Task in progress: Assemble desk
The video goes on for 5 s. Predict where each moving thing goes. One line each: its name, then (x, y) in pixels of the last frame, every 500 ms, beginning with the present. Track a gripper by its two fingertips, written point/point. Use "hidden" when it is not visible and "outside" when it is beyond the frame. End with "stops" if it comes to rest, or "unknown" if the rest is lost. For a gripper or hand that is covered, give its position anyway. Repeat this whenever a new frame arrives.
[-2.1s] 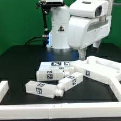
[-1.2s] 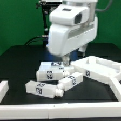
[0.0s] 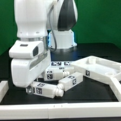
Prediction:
white desk leg: (44, 89) (40, 88) (35, 87) (27, 79) (19, 71) (15, 69) (15, 69) (12, 70) (12, 70) (12, 70) (13, 70)
gripper: (32, 91)/(40, 83) (31, 94)/(39, 85) (25, 89)/(29, 85) (17, 77)/(22, 74) (8, 74)/(14, 71) (8, 69)/(14, 67) (8, 69)/(15, 67) (7, 68)/(13, 67) (7, 69)/(16, 67) (8, 67)/(24, 64) (16, 67)/(34, 63)

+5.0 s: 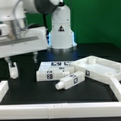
white desk leg: (71, 80) (71, 80) (71, 80) (71, 80) (71, 81) (71, 81) (71, 81) (68, 71) (44, 55) (42, 57) (37, 62)
gripper: (16, 67)/(34, 63) (18, 68)/(35, 64) (43, 67)/(62, 64) (44, 68)/(63, 66) (58, 81)/(77, 81) (60, 83)/(79, 83) (68, 82)/(77, 83) (63, 70)/(72, 69) (41, 57)/(49, 55) (36, 60)/(44, 58) (25, 65)/(32, 64)

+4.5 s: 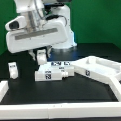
white desk leg: (42, 57) (37, 62) (33, 66) (29, 70) stops
gripper: (36, 60)/(44, 58) (25, 65)/(32, 64) (25, 71)/(31, 71) (21, 70)/(36, 68) (28, 66)/(45, 63) (40, 62)/(57, 59) (51, 60)/(69, 57) (61, 58)/(78, 57) (61, 58)/(78, 58) (66, 59)/(81, 60) (70, 59)/(83, 60)

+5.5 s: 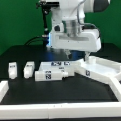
white desk top: (100, 69) (100, 69) (100, 69) (101, 70) (101, 68) (101, 58) (102, 56) (101, 54) (100, 51) (90, 58) (80, 70)
gripper: (71, 59)/(85, 60) (76, 59)/(87, 62) (78, 62)/(89, 65) (83, 63)/(84, 64) (77, 64)/(78, 64) (80, 53)/(81, 53) (73, 50)/(75, 50) (72, 50)/(73, 50) (60, 57)/(61, 56) (60, 58)/(61, 57) (45, 72)/(46, 71)

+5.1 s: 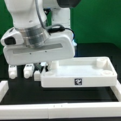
white desk top: (78, 72) (76, 82) (83, 92) stops
gripper: (45, 72)/(46, 72) (40, 85)/(42, 85) (47, 94)/(49, 94) (47, 95)/(49, 95) (40, 95)/(55, 95) (38, 75)/(58, 73) (38, 75)/(58, 72) (33, 74)/(51, 69) (36, 72)/(45, 65) (31, 73)/(38, 66) (33, 76)/(41, 68)

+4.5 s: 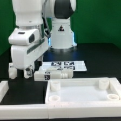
white desk leg: (50, 76) (50, 76) (50, 76) (50, 76) (50, 67) (52, 61) (58, 60) (72, 61) (83, 62) (92, 66) (97, 69)
gripper: (31, 73)/(38, 66) (33, 76)/(41, 68) (33, 79)/(41, 71) (35, 77)/(39, 73) (35, 64)/(38, 61) (36, 63)/(37, 60) (53, 63)/(49, 61) (70, 63)/(64, 62) (78, 65)/(72, 65) (90, 71)/(83, 70) (94, 72)/(88, 72)

